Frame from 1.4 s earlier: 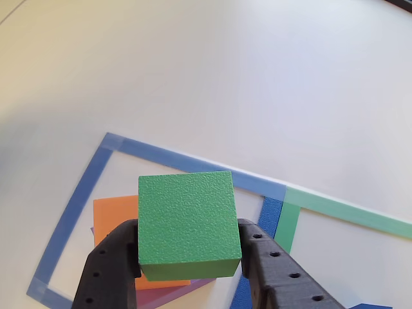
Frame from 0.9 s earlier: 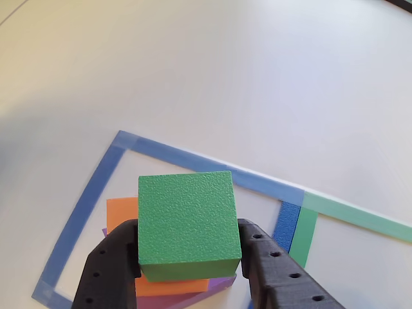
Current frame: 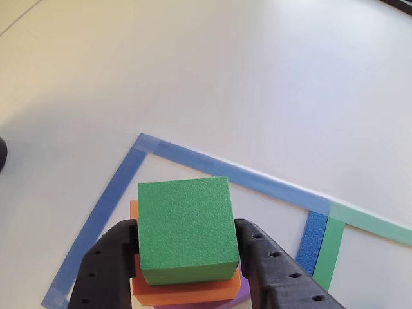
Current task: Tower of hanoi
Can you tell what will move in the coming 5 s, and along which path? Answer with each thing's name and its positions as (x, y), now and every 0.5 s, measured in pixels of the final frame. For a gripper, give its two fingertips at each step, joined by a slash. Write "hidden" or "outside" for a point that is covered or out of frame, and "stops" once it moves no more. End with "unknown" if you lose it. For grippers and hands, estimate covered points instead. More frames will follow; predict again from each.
green block: (187, 231) hidden hidden (68, 209) hidden hidden hidden hidden hidden hidden hidden
small blue cube: hidden hidden hidden (210, 233) (157, 187) (96, 150) (68, 193) (89, 225) (118, 224) (130, 222) (154, 242)
black robot gripper: (134, 223)/(238, 223) (155, 224)/(236, 223) (177, 224)/(235, 223) (200, 225)/(234, 223) (176, 224)/(235, 223) (130, 224)/(235, 223) (58, 230)/(235, 223) (25, 237)/(235, 223) (14, 240)/(235, 223) (23, 238)/(235, 223) (34, 235)/(235, 223)

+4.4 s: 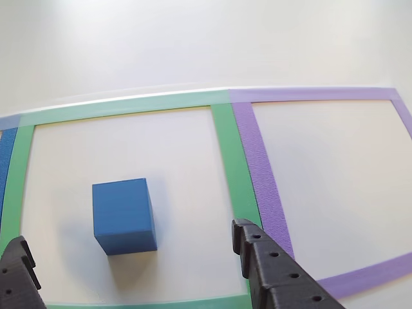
green block: hidden hidden hidden hidden hidden hidden hidden (132, 126) (114, 188) (130, 241) (154, 257)
small blue cube: (124, 217) (153, 241) (158, 247) (172, 240) (198, 241) (203, 241) stops
black robot gripper: (22, 238)/(235, 223) (27, 237)/(235, 223) (64, 229)/(235, 223) (130, 223)/(235, 223) (158, 223)/(238, 223) (164, 223)/(239, 223) stops

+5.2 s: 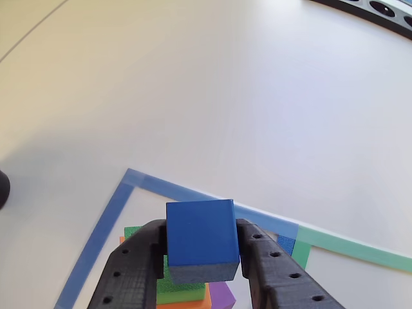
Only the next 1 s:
green block: (164, 263) (180, 267) (193, 261)

